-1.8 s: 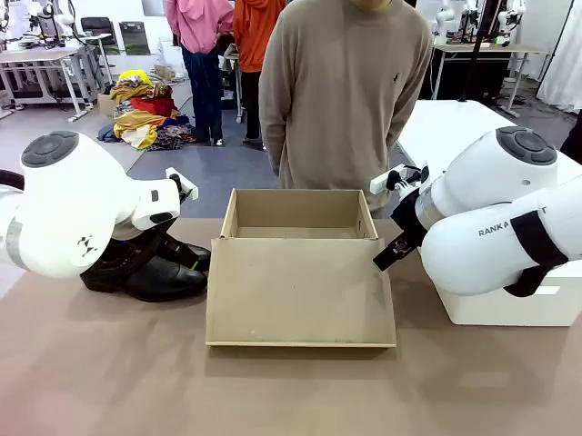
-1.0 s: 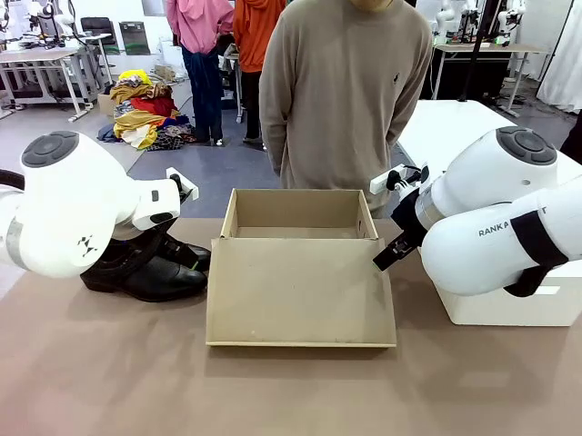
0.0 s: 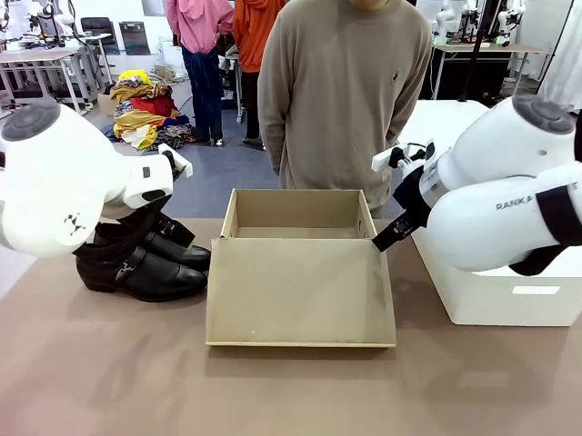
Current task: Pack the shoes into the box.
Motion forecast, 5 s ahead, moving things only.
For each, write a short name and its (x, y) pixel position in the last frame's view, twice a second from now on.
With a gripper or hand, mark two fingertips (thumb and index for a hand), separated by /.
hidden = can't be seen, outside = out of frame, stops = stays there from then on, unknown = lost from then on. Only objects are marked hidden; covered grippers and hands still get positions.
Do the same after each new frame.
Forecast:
white tissue paper: hidden (498, 229) (498, 229) (498, 229) (498, 229) (498, 229) (495, 205) (487, 145) (435, 84) (337, 133) (314, 211)
hand on the left: outside outside outside outside outside outside outside outside (372, 143)/(385, 160) (276, 142)/(273, 157) (245, 156)/(232, 169)
hand on the right: outside outside outside outside outside (459, 182)/(463, 188) (497, 192)/(513, 192) (485, 103)/(497, 100) (451, 44)/(456, 33) (406, 94)/(405, 101) (377, 165)/(388, 178)
robot's left gripper: (190, 243)/(159, 225) (187, 223)/(156, 203) (178, 210)/(160, 184) (150, 196)/(144, 169) (143, 190)/(140, 165) (144, 191)/(140, 166) (143, 192)/(139, 166) (140, 192)/(137, 167) (101, 178)/(113, 154) (78, 175)/(102, 155) (77, 174)/(101, 155)
robot's right gripper: (409, 225)/(378, 246) (415, 205)/(383, 226) (425, 175)/(405, 200) (445, 162)/(435, 188) (449, 162)/(441, 186) stops

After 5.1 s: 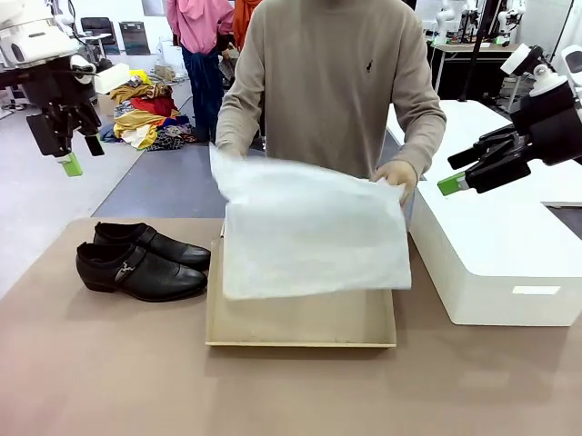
white tissue paper: (313, 227) (310, 257) (302, 240) (300, 234) (299, 252) (299, 261) (300, 265) (296, 268) stops
hand on the left: (244, 160)/(229, 173) (254, 184)/(235, 200) (272, 148)/(275, 158) (258, 160)/(262, 181) (285, 212)/(280, 234) (305, 259)/(303, 276) (310, 292)/(307, 316) (269, 244)/(258, 257) (253, 223)/(239, 232) (261, 232)/(248, 245) (265, 253)/(264, 270)
hand on the right: (372, 179)/(387, 193) (357, 204)/(380, 214) (354, 192)/(368, 223) (356, 144)/(352, 156) (339, 175)/(340, 182) (329, 187)/(335, 193) (316, 172)/(316, 182) (321, 211)/(323, 220) (323, 239)/(329, 247) (318, 248)/(328, 257) (323, 263)/(336, 274)
robot's left gripper: (77, 174)/(101, 155) (79, 173)/(102, 152) (92, 181)/(108, 159) (107, 202)/(120, 182) (105, 209)/(119, 190) (107, 210)/(120, 190) (114, 216)/(127, 198) (121, 221)/(132, 204) (123, 228)/(134, 211) stops

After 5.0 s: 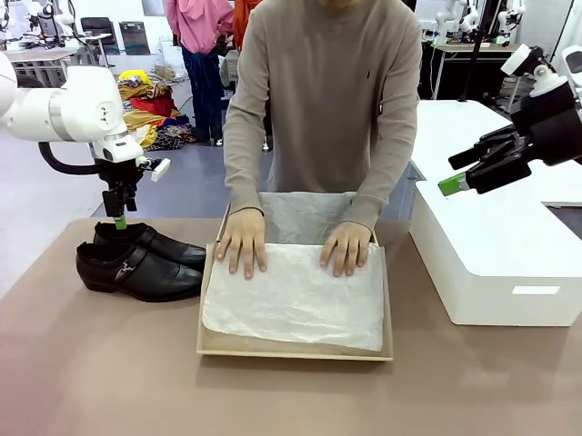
black leather shoe: (150, 247) (150, 247) (150, 247) (150, 246) (150, 246) (149, 243) (146, 231) (135, 197) (144, 179) (165, 176) (171, 178)
hand on the left: (265, 253)/(264, 270) (292, 202)/(289, 217) (290, 141)/(285, 154) outside outside outside outside outside outside outside outside
hand on the right: (323, 263)/(336, 274) (313, 181)/(310, 201) (373, 144)/(376, 156) outside outside outside outside outside outside outside outside
robot's left gripper: (123, 227)/(134, 210) (125, 233)/(137, 217) (129, 239)/(141, 223) (127, 242)/(139, 229) (130, 242)/(136, 236) (133, 238)/(133, 238) (129, 228)/(129, 227) (113, 186)/(114, 186) (118, 167)/(118, 166) (141, 168)/(142, 167) (142, 171)/(142, 171)

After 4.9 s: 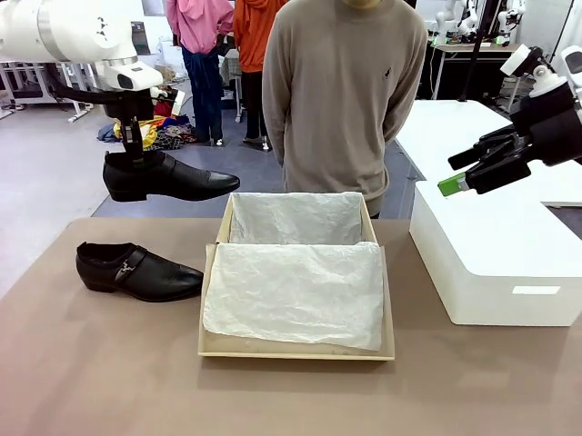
black leather shoe: (167, 178) (184, 176) (214, 173) (246, 183) (254, 191) (255, 192) (272, 196) (290, 201) (295, 207) (295, 215) (295, 222)
robot's left gripper: (142, 171)/(142, 170) (147, 171)/(147, 171) (188, 167)/(188, 166) (220, 177)/(220, 177) (226, 184)/(226, 183) (226, 184)/(226, 183) (243, 188)/(243, 187) (265, 193)/(265, 192) (269, 197)/(269, 196) (268, 205)/(268, 204) (269, 213)/(269, 212)

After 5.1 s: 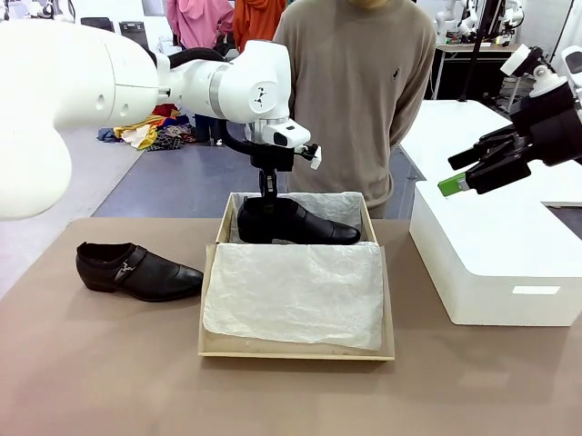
black leather shoe: (295, 223) (292, 228) (286, 236) (283, 239) (283, 239) (283, 239) (283, 239) (283, 239) (288, 233) (294, 227) (294, 225)
hand on the left: outside outside outside outside outside outside outside (291, 157)/(288, 165) (284, 176)/(281, 186) (276, 195)/(274, 207) (268, 198)/(267, 222)
hand on the right: outside outside outside outside outside outside outside (344, 154)/(346, 165) (335, 182)/(334, 195) (326, 210)/(322, 226) (318, 214)/(314, 231)
robot's left gripper: (269, 214)/(269, 213) (267, 218)/(267, 217) (265, 216)/(264, 206) (253, 195)/(249, 179) (251, 196)/(248, 181) (252, 195)/(249, 180) (245, 189)/(242, 173) (194, 172)/(200, 154) (139, 180)/(154, 158) (130, 186)/(146, 164) (130, 186)/(146, 163)

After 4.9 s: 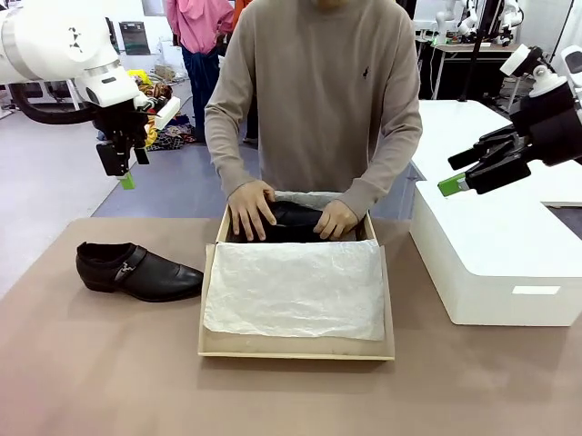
hand on the left: (274, 199)/(275, 223) (244, 194)/(238, 217) (240, 200)/(231, 219) (252, 211)/(246, 226) (271, 221)/(260, 237) (279, 233)/(261, 248) (285, 160)/(277, 181) (281, 180)/(274, 191) (282, 193)/(274, 203) outside outside
hand on the right: (320, 215)/(315, 231) (312, 209)/(313, 233) (318, 206)/(324, 227) (334, 204)/(343, 216) (336, 208)/(346, 217) (316, 222)/(331, 238) (337, 178)/(346, 197) (384, 201)/(388, 210) (389, 213)/(393, 218) outside outside
robot's left gripper: (130, 186)/(146, 163) (128, 186)/(144, 164) (108, 203)/(125, 178) (105, 227)/(122, 202) (103, 231)/(121, 207) (103, 230)/(121, 206) (105, 235)/(123, 212) (104, 245)/(121, 224) (106, 249)/(123, 227) (108, 250)/(125, 229) (109, 257)/(126, 237)

